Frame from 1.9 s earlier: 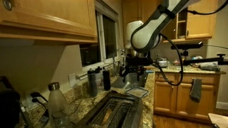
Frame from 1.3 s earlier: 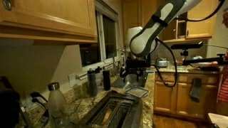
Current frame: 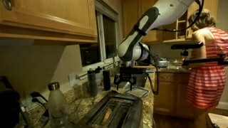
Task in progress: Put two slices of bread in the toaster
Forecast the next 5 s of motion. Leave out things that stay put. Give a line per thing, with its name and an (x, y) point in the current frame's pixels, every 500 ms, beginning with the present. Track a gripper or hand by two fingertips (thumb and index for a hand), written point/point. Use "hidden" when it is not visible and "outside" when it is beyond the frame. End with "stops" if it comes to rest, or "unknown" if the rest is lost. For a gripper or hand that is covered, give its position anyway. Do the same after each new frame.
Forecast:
hand on the left: (184, 66)/(182, 67) (180, 64)/(178, 65) (178, 63)/(176, 64) (180, 62)/(178, 64) (180, 62)/(178, 63) (178, 61)/(176, 62) (178, 61)/(176, 62) (177, 61)/(175, 62) (174, 52)/(172, 51) (173, 43)/(172, 40) outside
gripper: (130, 90)/(118, 90) (129, 91)/(117, 90) (130, 94)/(118, 94) (131, 97)/(119, 97) (130, 96)/(119, 97) (128, 94)/(116, 95) (127, 95)/(115, 96) (128, 94)/(117, 95) (128, 95)/(119, 97) (127, 96)/(120, 97) (126, 97)/(121, 98)

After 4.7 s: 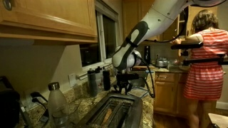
slice of bread: (121, 94) (121, 94) (121, 94) (121, 94) (121, 94) (121, 94) (122, 94) (123, 94) (123, 94) (123, 91) (122, 87)
gripper: (126, 97)/(121, 98) (126, 97)/(121, 98) (129, 96)/(119, 97) (130, 95)/(119, 97) (131, 96)/(119, 98) (128, 98)/(122, 99) (126, 99)/(124, 99) (126, 99)/(124, 99) (125, 98)/(123, 98) (122, 91)/(120, 91) (118, 84)/(116, 84)

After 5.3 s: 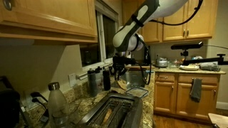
slice of bread: (122, 85) (118, 78) (115, 74) (112, 72) (110, 69) (110, 68) (111, 66) (113, 66) (115, 69) (116, 72) (118, 77)
gripper: (118, 80)/(115, 80) (115, 73)/(113, 73) (109, 67)/(107, 67) (107, 64)/(104, 63) (105, 62)/(102, 61) (102, 64)/(99, 63) (102, 63)/(99, 62) (108, 56)/(105, 54) (109, 60)/(106, 59) (109, 63)/(106, 62) (112, 68)/(108, 67)

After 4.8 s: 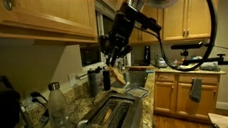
slice of bread: (117, 75) (120, 80) (122, 84) (123, 88) (124, 91) (124, 94) (122, 95) (120, 97) (119, 100) (119, 103) (114, 101)
gripper: (111, 66)/(107, 65) (114, 70)/(110, 70) (117, 76)/(113, 76) (117, 80)/(113, 80) (117, 82)/(114, 81) (118, 85)/(115, 85) (116, 85)/(113, 85) (114, 90)/(111, 90) (113, 94)/(110, 95) (113, 96)/(110, 96) (109, 92)/(106, 92)

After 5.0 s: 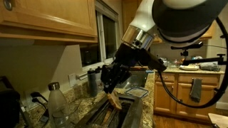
slice of bread: (114, 101) (115, 108) (115, 108) (115, 108) (115, 108) (115, 108) (115, 108) (114, 110) (114, 111) stops
gripper: (109, 92)/(106, 92) (108, 95)/(107, 95) (109, 97)/(107, 97) (114, 97)/(105, 98) (119, 97)/(103, 99) (118, 97)/(101, 100) (117, 99)/(100, 101) (114, 100)/(102, 102) (110, 101)/(107, 102) stops

